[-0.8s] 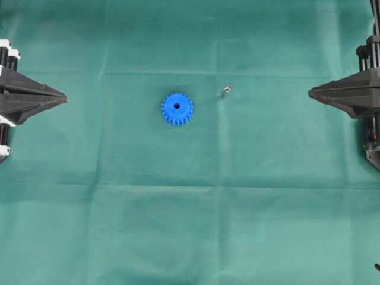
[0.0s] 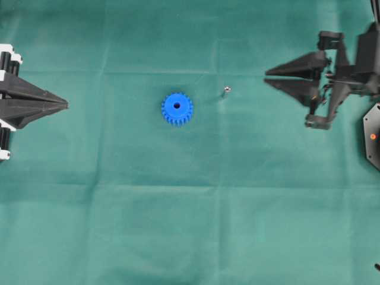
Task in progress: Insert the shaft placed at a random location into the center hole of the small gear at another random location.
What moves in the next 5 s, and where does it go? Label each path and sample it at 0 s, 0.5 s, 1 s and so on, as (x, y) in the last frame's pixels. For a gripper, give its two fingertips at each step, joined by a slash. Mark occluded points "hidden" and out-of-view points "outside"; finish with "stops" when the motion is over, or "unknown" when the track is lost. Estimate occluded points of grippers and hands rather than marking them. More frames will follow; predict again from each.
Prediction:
small metal shaft: (226, 93) (226, 93) (226, 93) (226, 91) (226, 91) (227, 84) (224, 86) (191, 97) (175, 100) stops
robot's right gripper: (261, 83)/(263, 68) (234, 98)/(241, 65) (220, 100)/(227, 71) (220, 88)/(222, 80) (221, 87)/(222, 82) (223, 81)/(224, 75) (219, 82)/(220, 77) (185, 94)/(185, 89) (168, 97)/(169, 91) (169, 100)/(170, 94) (168, 100)/(168, 95)

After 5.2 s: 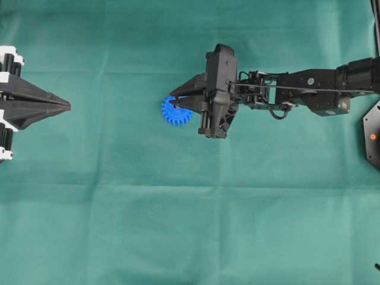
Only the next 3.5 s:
robot's right gripper: (168, 100)/(168, 94) (167, 97)/(167, 91) (166, 99)/(166, 94) (166, 103)/(167, 97) (168, 105)/(168, 100) (167, 116)/(169, 90) (165, 116)/(168, 84) (168, 109)/(171, 76)

